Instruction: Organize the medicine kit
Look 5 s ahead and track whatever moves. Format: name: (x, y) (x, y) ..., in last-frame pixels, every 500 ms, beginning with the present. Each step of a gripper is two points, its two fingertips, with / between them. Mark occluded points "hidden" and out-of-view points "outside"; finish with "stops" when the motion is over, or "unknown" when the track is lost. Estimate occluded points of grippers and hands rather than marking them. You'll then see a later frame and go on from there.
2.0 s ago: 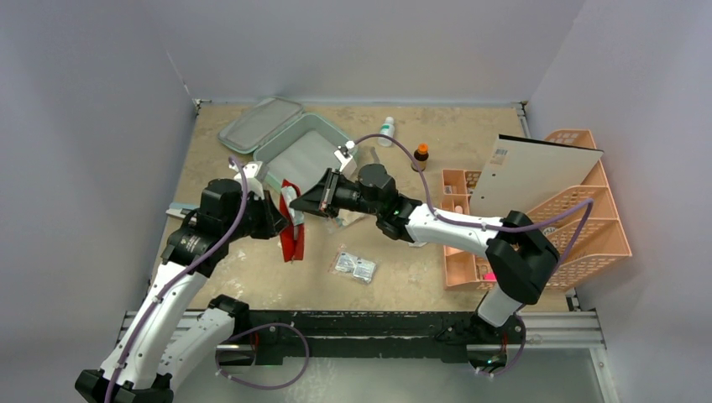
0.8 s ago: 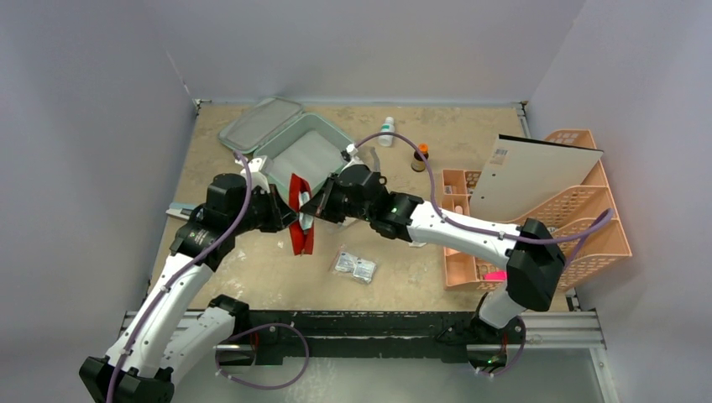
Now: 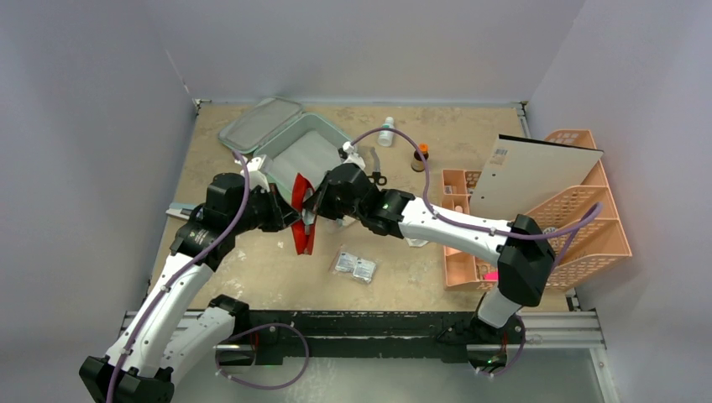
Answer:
red first aid pouch: (304, 215) (303, 216) (317, 223) (329, 229) (339, 238) (340, 239) (348, 225) (358, 209) (361, 201) (362, 195) (363, 194)
white and blue packet: (308, 212) (307, 212) (322, 219) (333, 225) (338, 233) (339, 233) (345, 222) (352, 207) (355, 200) (358, 195) (358, 194)
robot's left gripper: (301, 214)/(302, 214) (299, 215)/(300, 215) (311, 221)/(311, 221) (323, 228)/(323, 228) (327, 235)/(327, 236) (327, 236)/(327, 237) (310, 204)/(318, 207) (261, 177)/(279, 174) (231, 188)/(246, 186) (221, 179)/(233, 179) (217, 186)/(227, 187)
robot's right gripper: (305, 204)/(305, 204) (311, 202)/(318, 203) (322, 191)/(336, 182) (331, 210)/(336, 186) (324, 217)/(326, 196) (327, 215)/(327, 215) (336, 212)/(336, 212) (358, 190)/(358, 190) (370, 182)/(370, 182) (376, 178)/(376, 178) (376, 178)/(376, 178)

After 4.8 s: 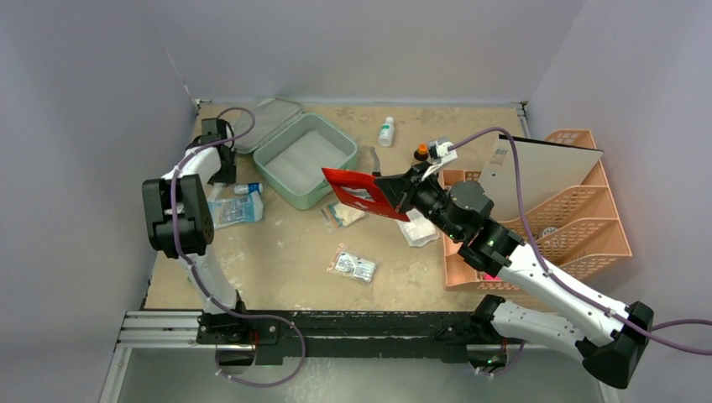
robot's left gripper: (216, 183)/(228, 183) (217, 185)/(225, 185) (219, 184)/(220, 184) (213, 170)/(214, 170) (209, 184)/(224, 184) (211, 184)/(223, 184) (217, 183)/(218, 183) (203, 183)/(223, 180) (199, 190)/(217, 184) (205, 190)/(216, 187) (212, 189)/(217, 188)

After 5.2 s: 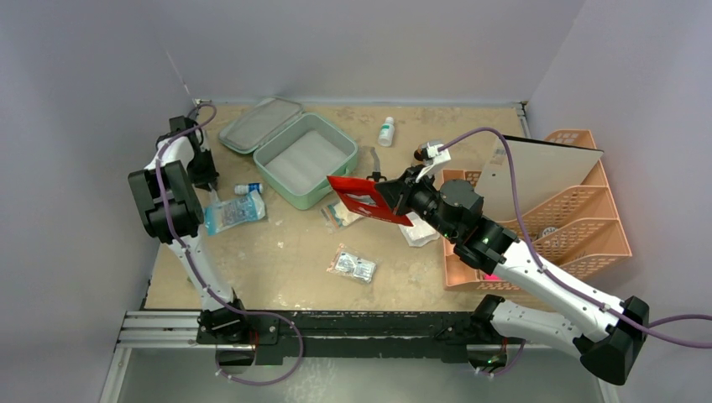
red first aid pouch: (367, 199) (369, 202) (371, 204) (372, 205) (373, 204) (373, 205) (369, 198) (359, 178) (322, 166) (298, 160) (296, 160)
white and blue packet: (363, 199) (364, 202) (365, 204) (367, 205) (368, 204) (368, 205) (365, 198) (356, 178) (322, 168) hidden hidden
slim clear sachet: (212, 194) (217, 190) (217, 191) (218, 195) (217, 196) (209, 179) (232, 157) (275, 159) (290, 154) (293, 163) (293, 166)
robot's left gripper: (213, 189)/(217, 188) (211, 175)/(213, 174) (217, 180)/(223, 178) (217, 191)/(224, 189) (220, 190)/(221, 190) (211, 175)/(212, 174) (229, 149)/(229, 148) (274, 155)/(274, 154) (284, 150)/(284, 150) (286, 159)/(286, 158) (286, 162)/(285, 161)
robot's right gripper: (376, 183)/(376, 183) (376, 185)/(376, 185) (378, 188)/(378, 188) (379, 188)/(379, 188) (380, 187)/(380, 187) (379, 188)/(380, 188) (375, 183)/(376, 183) (363, 163)/(364, 163) (331, 154)/(331, 154) (310, 152)/(310, 152) (306, 153)/(306, 153)

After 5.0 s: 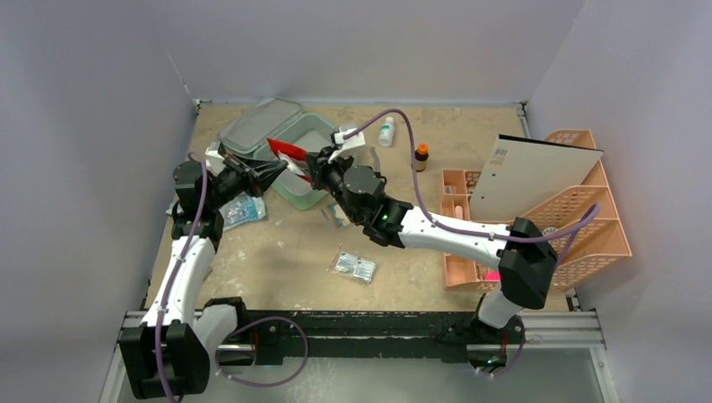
red first aid pouch: (296, 160) (289, 168) (298, 172) (323, 166) (360, 168) (357, 190) (353, 189) (348, 187) (340, 182) (329, 168) (326, 167)
white and blue packet: hidden hidden hidden (318, 170) (355, 174) (353, 197) (349, 195) (345, 193) (339, 189) hidden hidden
slim clear sachet: (293, 166) (290, 172) (296, 175) (317, 169) (354, 174) (350, 198) (346, 196) (341, 194) (337, 190) hidden hidden
robot's left gripper: (286, 162)/(285, 161) (286, 171)/(286, 170) (288, 177)/(288, 164) (285, 166)/(289, 158) (284, 176)/(291, 180) (294, 177)/(298, 186) (305, 188)/(309, 198) (308, 194)/(308, 197) (306, 185)/(306, 185) (302, 176)/(302, 176) (302, 171)/(302, 171)
robot's right gripper: (306, 153)/(306, 153) (298, 158)/(298, 158) (298, 165)/(298, 164) (329, 149)/(329, 149) (366, 148)/(366, 148) (361, 168)/(361, 168) (354, 167)/(355, 166) (353, 165)/(354, 165) (354, 162)/(363, 159) (354, 161)/(370, 158) (303, 199)/(312, 191)

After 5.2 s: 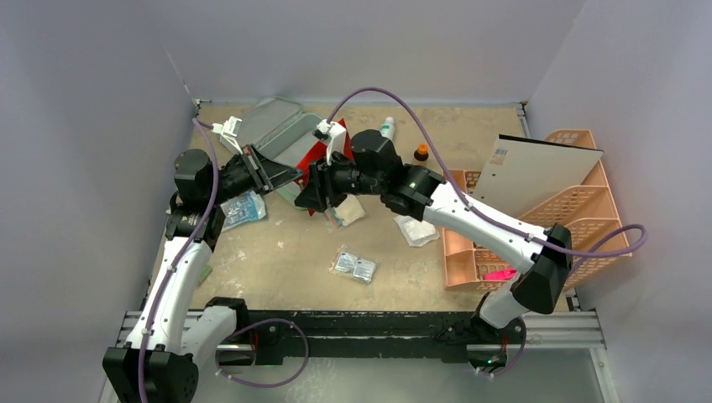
red first aid pouch: (325, 166) (323, 165) (322, 163) (320, 166) (317, 173) (313, 180) (317, 180) (316, 186) (315, 191) stops
robot's left gripper: (302, 171)/(302, 171) (302, 172)/(302, 172) (301, 177)/(301, 178) (302, 179)/(302, 179) (305, 178)/(305, 178) (305, 176)/(306, 176) (306, 180)/(306, 180) (306, 181)/(306, 181) (306, 184)/(306, 184) (307, 189)/(307, 189) (306, 191)/(307, 191)
robot's right gripper: (296, 200)/(307, 191) (297, 192)/(298, 191) (300, 195)/(300, 195) (313, 183)/(313, 183) (319, 183)/(324, 180) (309, 204)/(316, 190) (310, 196)/(312, 190) (308, 194)/(311, 187) (306, 187)/(308, 182) (306, 211)/(310, 202) (304, 206)/(307, 199)

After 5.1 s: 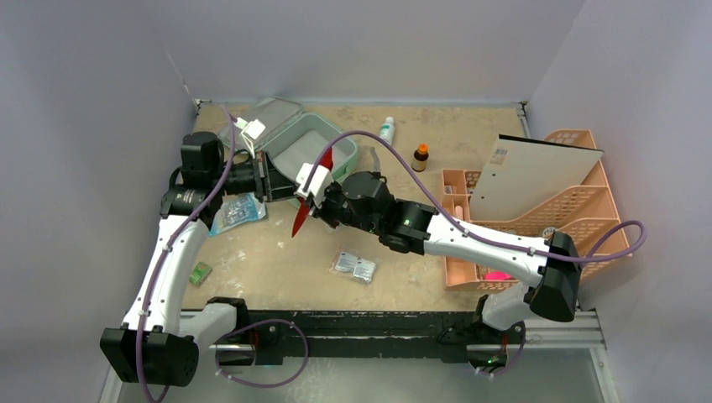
red first aid pouch: (311, 193) (309, 184) (311, 186) (317, 187) (319, 181) (314, 178) (305, 171) (313, 161) (321, 151) (315, 152) (309, 155)
robot's left gripper: (306, 191)/(307, 191) (305, 193)/(305, 193) (304, 193)/(304, 194) (303, 196)/(303, 197) (299, 196)/(300, 196) (297, 191)/(298, 192) (300, 168)/(301, 168) (306, 139)/(307, 139) (305, 146)/(305, 146) (288, 156)/(289, 156) (281, 153)/(281, 153)
robot's right gripper: (305, 203)/(306, 199) (308, 197)/(308, 197) (317, 185)/(317, 184) (338, 163)/(338, 163) (343, 151)/(343, 150) (343, 155)/(349, 149) (348, 167)/(373, 151) (349, 174)/(374, 159) stops

